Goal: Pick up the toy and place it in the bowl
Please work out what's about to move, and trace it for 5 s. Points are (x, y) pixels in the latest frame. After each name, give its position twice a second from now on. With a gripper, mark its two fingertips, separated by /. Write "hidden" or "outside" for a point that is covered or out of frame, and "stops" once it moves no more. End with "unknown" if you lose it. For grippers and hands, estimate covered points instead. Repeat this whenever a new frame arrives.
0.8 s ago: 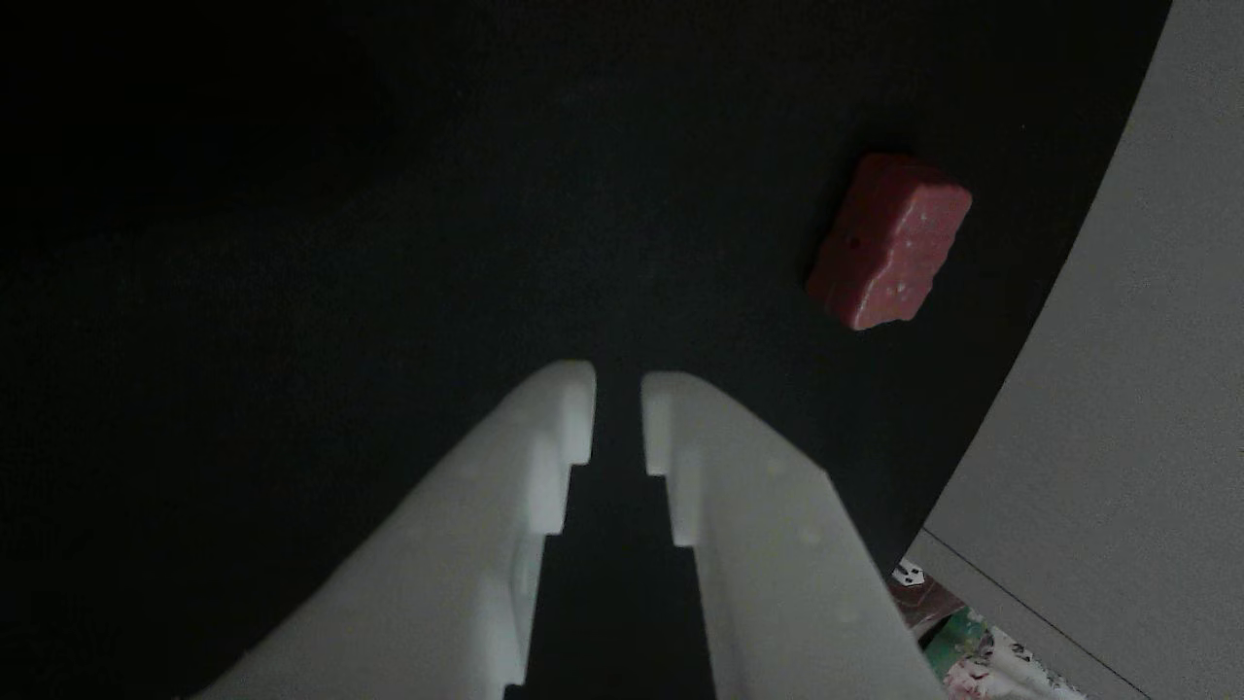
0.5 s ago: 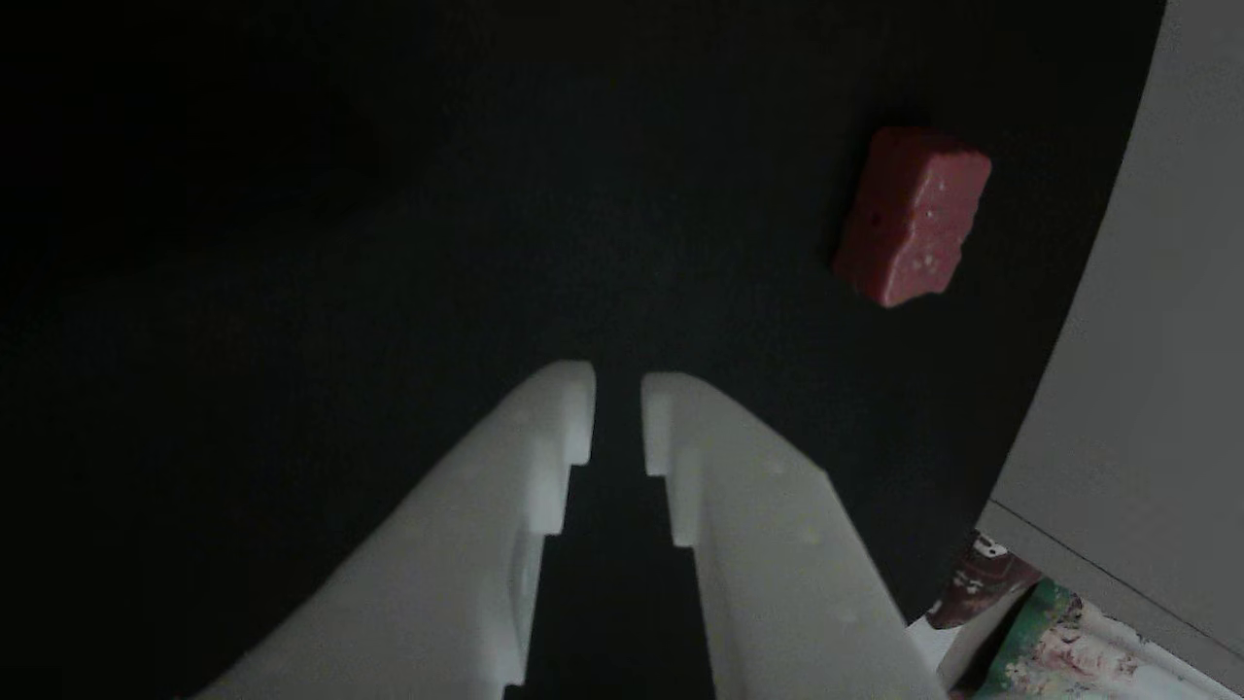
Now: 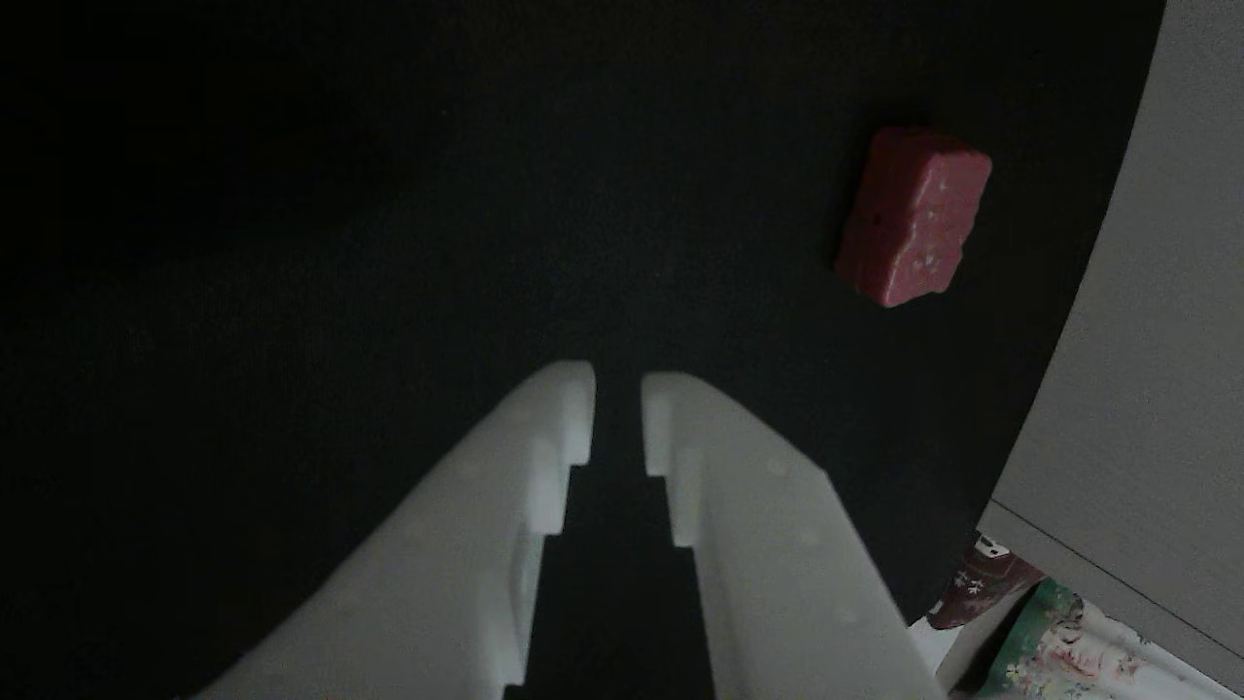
red toy meat cube: (914, 216) (914, 216) (914, 216) (914, 216) (914, 216) (892, 220) (847, 227) (764, 247) (700, 304) (636, 325) (651, 274)

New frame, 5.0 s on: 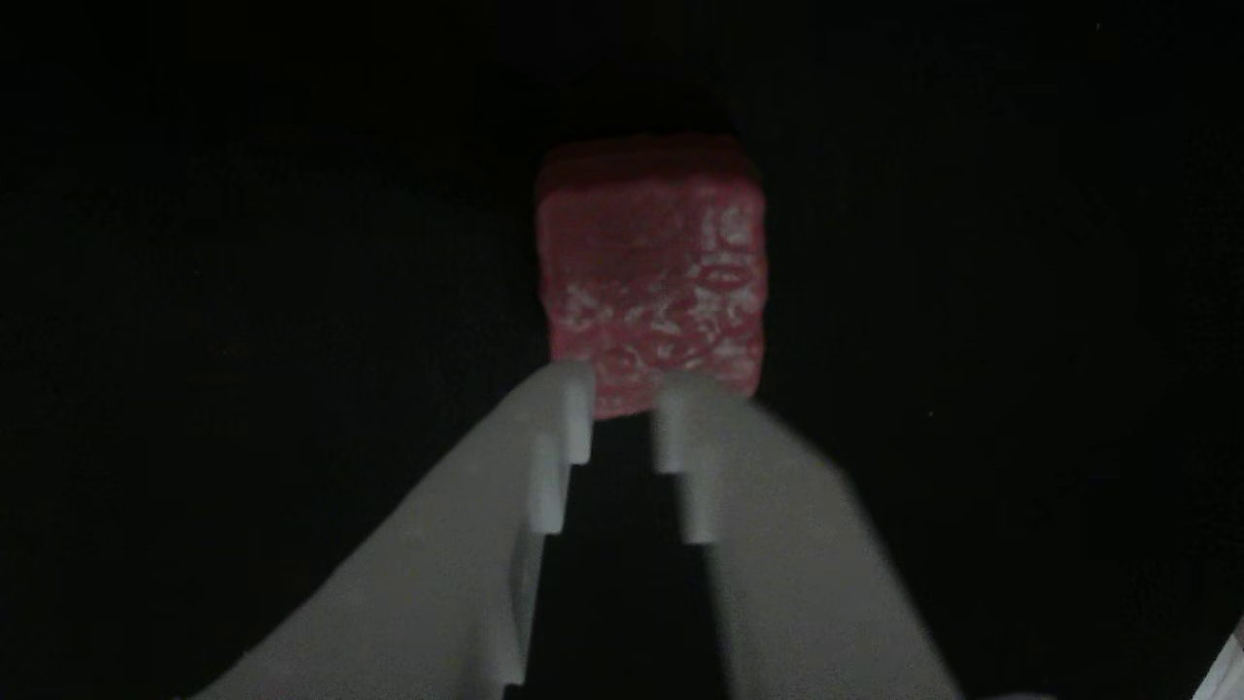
red toy meat cube: (651, 274) (769, 315) (886, 355) (867, 408) (717, 404) (717, 404) (716, 404) (717, 403) (690, 166) hidden hidden
white robot gripper: (579, 366)/(673, 373) (580, 365)/(871, 388) (581, 364)/(1070, 403) (581, 366)/(1110, 406) (571, 362)/(865, 373) (571, 362)/(865, 373) (571, 362)/(865, 373) (572, 362)/(868, 373) (576, 364)/(920, 376) (578, 367)/(776, 378) (579, 367)/(658, 379)

